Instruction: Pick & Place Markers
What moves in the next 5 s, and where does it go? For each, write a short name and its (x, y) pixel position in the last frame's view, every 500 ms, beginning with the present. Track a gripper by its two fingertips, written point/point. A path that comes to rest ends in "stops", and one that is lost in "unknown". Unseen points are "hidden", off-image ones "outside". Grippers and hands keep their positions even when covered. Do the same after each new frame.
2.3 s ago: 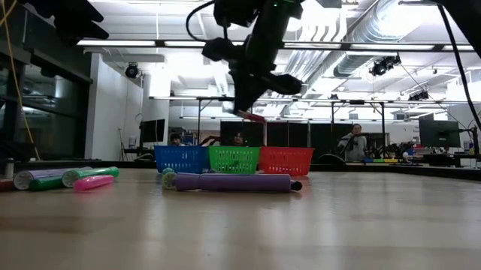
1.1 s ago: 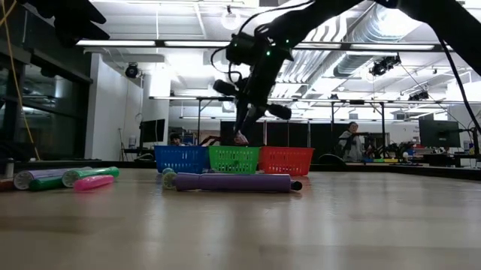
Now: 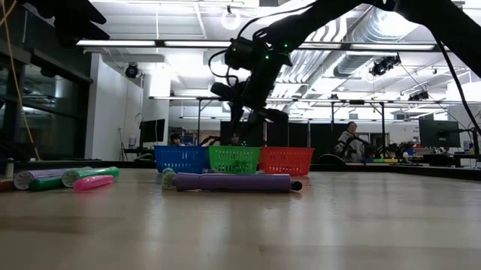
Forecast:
robot's left gripper: (109, 39)/(106, 23) (109, 39)/(106, 23) (109, 39)/(106, 23) (108, 37)/(103, 21) (106, 37)/(101, 20) (101, 42)/(95, 25) (100, 42)/(94, 25) stops
robot's right gripper: (231, 136)/(238, 139) (230, 112)/(237, 116) (243, 104)/(251, 108) (261, 111)/(275, 115) (264, 136)/(286, 138) (264, 164)/(287, 163) (265, 183)/(288, 180) (265, 203)/(290, 200) (273, 203)/(281, 202) (275, 203)/(277, 202) (272, 184)/(275, 184)

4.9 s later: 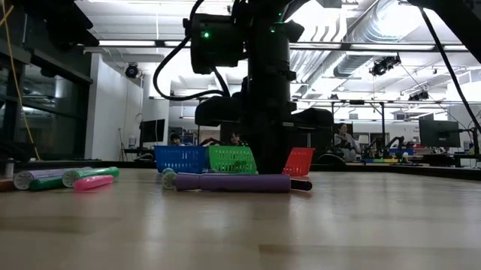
black pen: (281, 182) (261, 144) (243, 121) (233, 121) (239, 131) hidden hidden hidden hidden hidden hidden
robot's left gripper: (98, 44)/(92, 28) (98, 44)/(92, 28) (98, 45)/(93, 28) (98, 45)/(94, 28) (101, 46)/(99, 29) (107, 42)/(106, 24) (107, 42)/(107, 24) (106, 43)/(105, 25) (105, 42)/(103, 25) (99, 36)/(93, 17) (94, 37)/(87, 18)
robot's right gripper: (272, 192)/(274, 191) (263, 151)/(265, 151) (234, 119)/(235, 120) (232, 120)/(233, 120) (235, 131)/(236, 132) (232, 146)/(235, 147) (228, 143)/(233, 146) (219, 116)/(223, 120) (208, 78)/(212, 84) (239, 69)/(241, 81) (256, 105)/(254, 116)

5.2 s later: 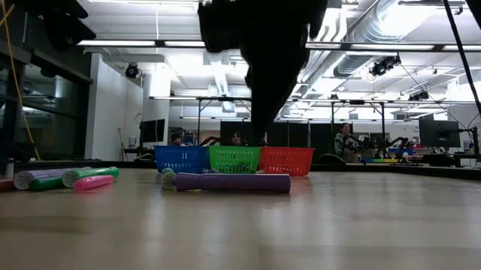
purple marker: (233, 182) (233, 182) (232, 182) (232, 182) (232, 182) (231, 183) (232, 180) (224, 148) (195, 62) (181, 8) (181, 1)
robot's left gripper: (94, 37)/(87, 17) (92, 40)/(84, 21) (92, 40)/(84, 20) (90, 43)/(82, 23) (91, 43)/(82, 24) (91, 43)/(82, 24) (91, 43)/(82, 24) (91, 43)/(83, 24) (109, 23)/(102, 3) outside outside
robot's right gripper: (259, 131)/(259, 138) (270, 186)/(269, 182) (256, 185)/(257, 179) (245, 209)/(248, 198) (250, 211)/(252, 202) (254, 210)/(254, 208) (252, 207)/(253, 205) (238, 169)/(239, 169) (201, 71)/(204, 73) (172, 3)/(176, 6) outside

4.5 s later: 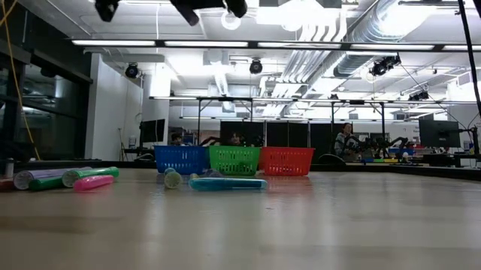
purple marker: (181, 8) (181, 1) (181, 1) (181, 1) (177, 13) (174, 66) (178, 107) (186, 129) hidden hidden hidden
robot's left gripper: outside outside outside outside (177, 0)/outside (179, 64)/(181, 61) (183, 110)/(187, 107) (189, 130)/(193, 129) (183, 147)/(186, 147) (178, 148)/(190, 146) (181, 129)/(192, 126)
robot's right gripper: (172, 3)/(176, 6) outside outside outside (200, 5)/(216, 16) (231, 40)/(248, 45) (242, 50)/(258, 53) (251, 56)/(266, 57) (257, 60)/(270, 58) (258, 60)/(270, 59) (261, 62)/(273, 60)

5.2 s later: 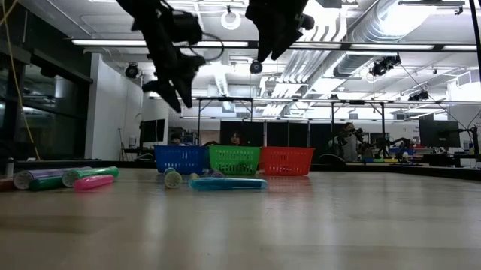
mauve pink marker: (214, 175) (214, 175) (214, 175) (214, 175) (214, 175) (214, 175) (214, 175) (215, 176) (218, 176) (226, 176) (230, 176)
robot's left gripper: (181, 111)/(190, 107) (177, 61)/(184, 54) (160, 24)/(163, 15) (141, 10)/outside (124, 2)/outside (109, 2)/outside (101, 8)/outside (96, 13)/(93, 2) (93, 15)/(89, 5) stops
robot's right gripper: (261, 62)/(273, 60) (259, 62)/(272, 63) (247, 53)/(263, 64) (201, 27)/(220, 48) (152, 32)/(171, 50) (190, 127)/(211, 133) (201, 156)/(224, 161) (203, 159)/(226, 163) (211, 177)/(236, 179) (219, 190)/(244, 191) (241, 212)/(249, 211)

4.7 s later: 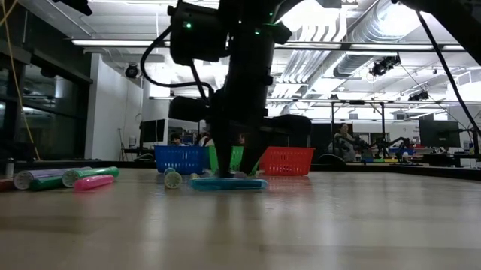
mauve pink marker: (229, 176) (230, 176) (225, 133) (202, 38) hidden hidden hidden hidden hidden hidden hidden
robot's left gripper: (92, 15)/(88, 6) (92, 15)/(88, 6) (93, 14)/(90, 4) outside outside outside outside outside outside outside (186, 55)/(189, 53)
robot's right gripper: (235, 206)/(250, 205) (235, 206)/(243, 206) (224, 135)/(230, 137) (200, 43)/(205, 46) outside outside outside outside outside outside (267, 4)/(280, 11)

